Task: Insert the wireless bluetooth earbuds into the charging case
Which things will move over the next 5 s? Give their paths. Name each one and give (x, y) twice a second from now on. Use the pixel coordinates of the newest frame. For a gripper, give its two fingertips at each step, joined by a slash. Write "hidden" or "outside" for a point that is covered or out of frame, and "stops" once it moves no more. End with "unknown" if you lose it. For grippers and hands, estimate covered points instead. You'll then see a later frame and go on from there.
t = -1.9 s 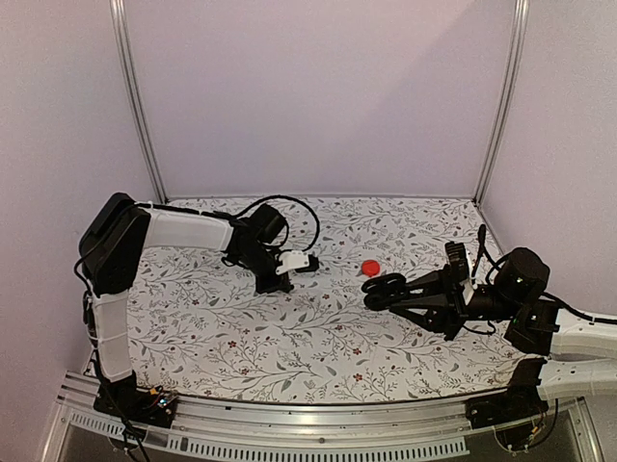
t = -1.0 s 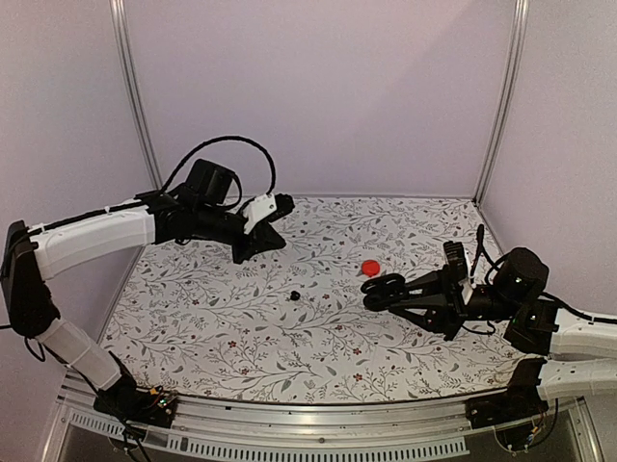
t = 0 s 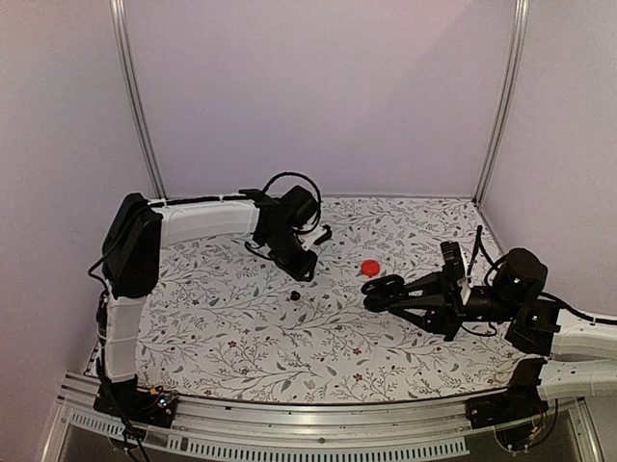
black earbud: (295, 295) (295, 295) (295, 295) (294, 295) (292, 295) (286, 295) (278, 274) (275, 229) (350, 261) (383, 284) (387, 283)
robot's left gripper: (302, 274)/(310, 280) (293, 289)/(302, 295) (297, 292)/(304, 297) (296, 294)/(302, 297) (292, 292)/(297, 296) (286, 290)/(290, 293) (277, 291)/(278, 291) (275, 226)/(276, 226) (345, 250)/(345, 250) (378, 286)/(378, 287) (386, 286)/(386, 286)

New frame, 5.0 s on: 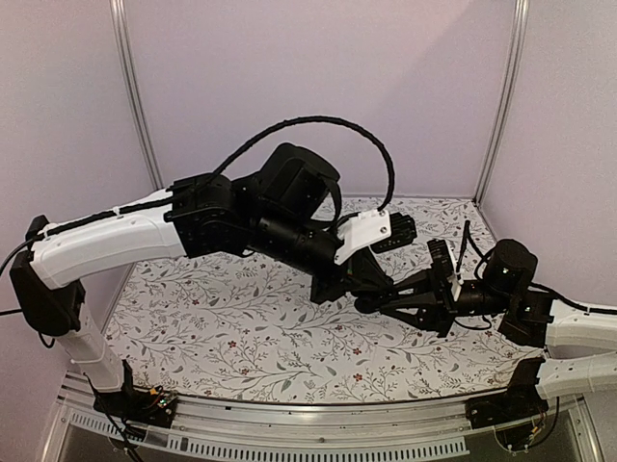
robot's left gripper: (386, 286)/(386, 286) (387, 284)/(387, 284) (390, 290)/(390, 290) (390, 286)/(390, 296) (385, 271)/(385, 292) (338, 238)/(342, 299) (359, 253)/(362, 294) (374, 278)/(373, 298) (377, 280)/(377, 305) (387, 282)/(387, 309) (385, 288)/(385, 309)

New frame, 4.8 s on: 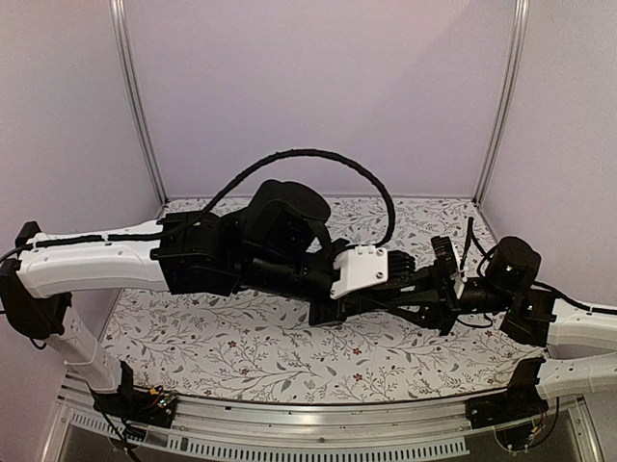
black charging case: (374, 291) (372, 291) (370, 293) (365, 297) (364, 299) (364, 299) (366, 298) (368, 296) (369, 293) (368, 290) (367, 288)
robot's left gripper: (386, 288)/(386, 309) (385, 278)/(385, 297) (375, 293)/(374, 302) (369, 290)/(369, 299) (370, 293)/(369, 302) (368, 291)/(368, 299) (368, 297)/(368, 297) (376, 293)/(376, 293) (377, 291)/(377, 295) stops
robot's right gripper: (382, 303)/(381, 292) (382, 304)/(380, 293) (375, 306)/(374, 295) (370, 311)/(370, 300) (369, 312)/(368, 302) (368, 312)/(367, 301) (368, 314)/(367, 303) (374, 307)/(373, 296) (374, 306)/(374, 295) (374, 301)/(374, 290) (374, 300)/(373, 288)

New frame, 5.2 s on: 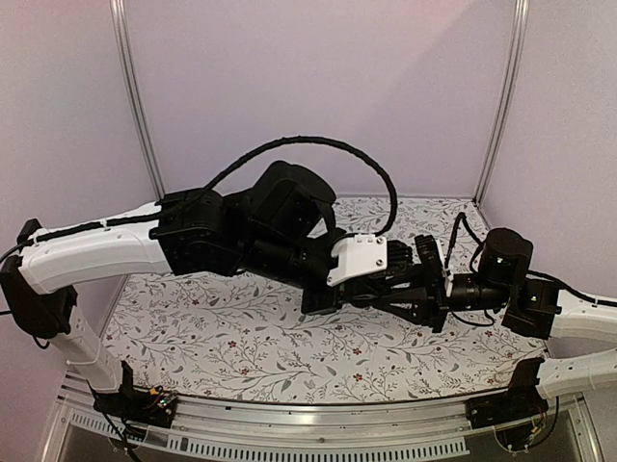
robot's left gripper: (376, 287)/(376, 297) (341, 248)/(343, 293) (347, 260)/(349, 297) (364, 280)/(363, 309) (364, 272)/(366, 302) (363, 262)/(366, 306) (352, 243)/(357, 282) (358, 259)/(361, 296) (358, 258)/(361, 294) (357, 258)/(360, 293) (354, 252)/(358, 287)
robot's right gripper: (374, 300)/(373, 288) (374, 297)/(374, 285) (376, 296)/(375, 284) (376, 295)/(376, 283) (376, 287)/(376, 277) (377, 282)/(377, 272) (379, 293)/(378, 281) (380, 294)/(378, 283) (380, 296)/(378, 284) (380, 296)/(378, 285) (377, 301)/(375, 289)

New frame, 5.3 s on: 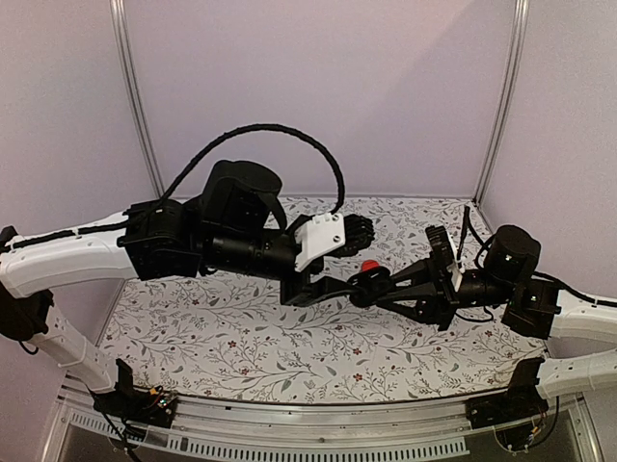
black charging case: (370, 287) (370, 286) (370, 285) (369, 285) (365, 288) (361, 290) (358, 292) (358, 294) (359, 293) (360, 286) (363, 283)
robot's left gripper: (354, 254)/(358, 288) (354, 249)/(355, 288) (359, 259)/(360, 298) (363, 273)/(362, 304) (358, 267)/(358, 281) (361, 288)/(361, 296) (359, 284)/(359, 292) (360, 287)/(360, 295) (360, 289)/(360, 289) (368, 283)/(368, 283) (371, 282)/(371, 282)
robot's right gripper: (377, 301)/(375, 290) (377, 298)/(376, 287) (378, 298)/(376, 286) (378, 298)/(376, 287) (368, 303)/(367, 292) (362, 302)/(362, 292) (361, 304)/(361, 294) (360, 306)/(360, 296) (360, 306)/(361, 295) (366, 298)/(366, 287) (369, 294)/(370, 284)

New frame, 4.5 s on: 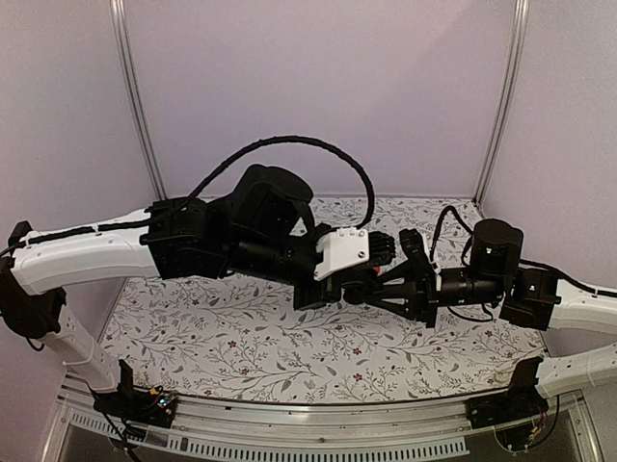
black charging case: (361, 286) (363, 283) (366, 280) (366, 273) (366, 272) (365, 276) hidden hidden hidden hidden (345, 253)
robot's left gripper: (368, 283)/(368, 283) (371, 282)/(371, 282) (374, 277)/(374, 285) (356, 251)/(358, 289) (343, 242)/(346, 291) (360, 267)/(359, 308) (363, 266)/(364, 303) (364, 261)/(366, 292) (366, 259)/(369, 286) (367, 258)/(371, 280) (361, 258)/(365, 278)
robot's right gripper: (366, 298)/(366, 287) (369, 294)/(370, 283) (371, 292)/(372, 281) (371, 286)/(372, 275) (371, 287)/(372, 275) (372, 288)/(371, 276) (371, 279)/(372, 270) (372, 274)/(373, 267) (368, 274)/(369, 267) (369, 272)/(371, 265) (377, 269)/(386, 249)

